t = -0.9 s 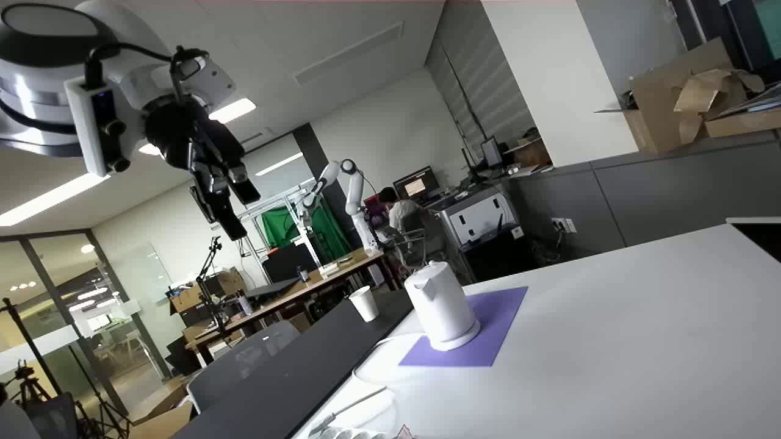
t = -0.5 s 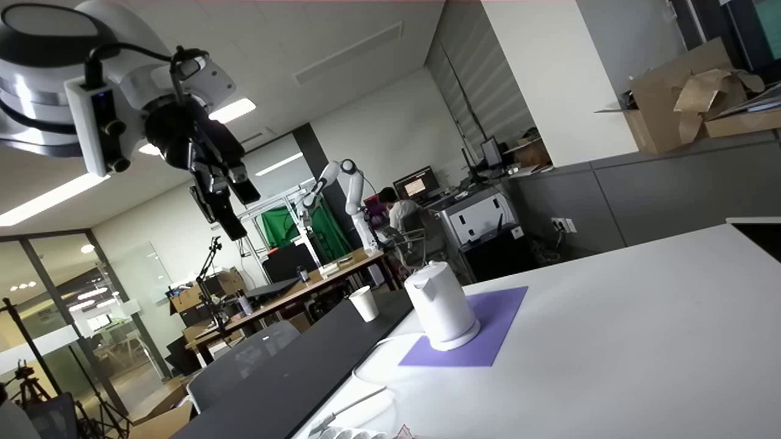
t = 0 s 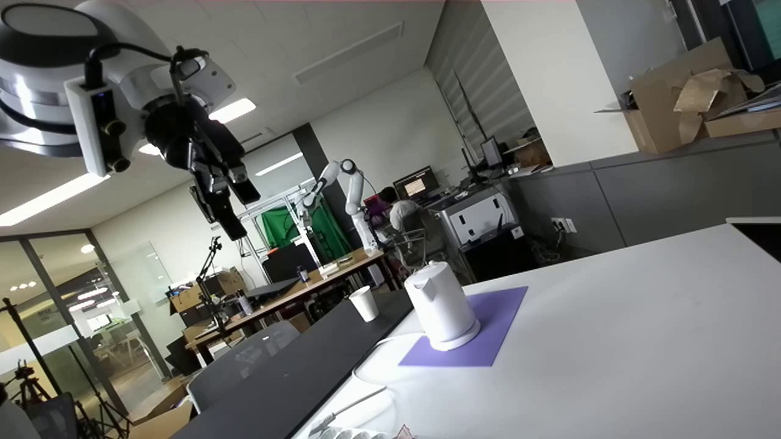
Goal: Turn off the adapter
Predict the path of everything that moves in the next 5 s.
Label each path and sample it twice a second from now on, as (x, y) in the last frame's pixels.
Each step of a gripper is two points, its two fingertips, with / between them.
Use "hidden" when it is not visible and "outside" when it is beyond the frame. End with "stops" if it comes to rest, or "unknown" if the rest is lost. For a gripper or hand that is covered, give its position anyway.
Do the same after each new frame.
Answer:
gripper: (254, 199)/(242, 234) (278, 208)/(263, 237) (340, 240)/(329, 249) (347, 298)/(346, 298) (349, 349)/(349, 349) (350, 352)/(350, 352) (366, 367)/(365, 367) (386, 407)/(385, 407) (402, 438)/(401, 438) outside outside

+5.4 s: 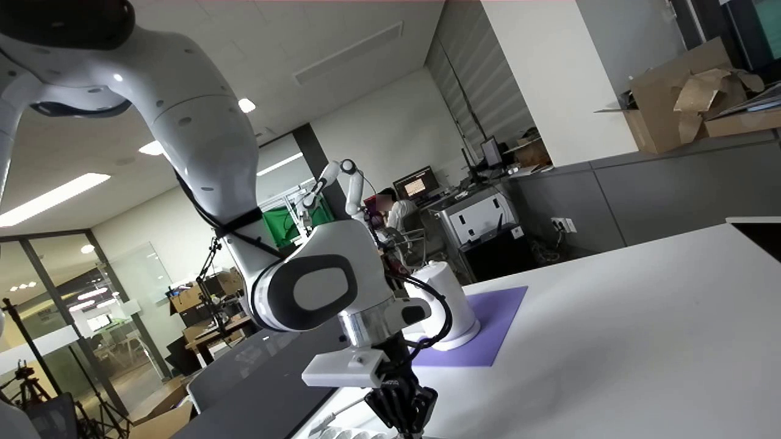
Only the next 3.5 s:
gripper: outside outside outside outside (401, 421)/(400, 421) (386, 386)/(385, 386) (381, 378)/(357, 380) (384, 355)/(342, 364)

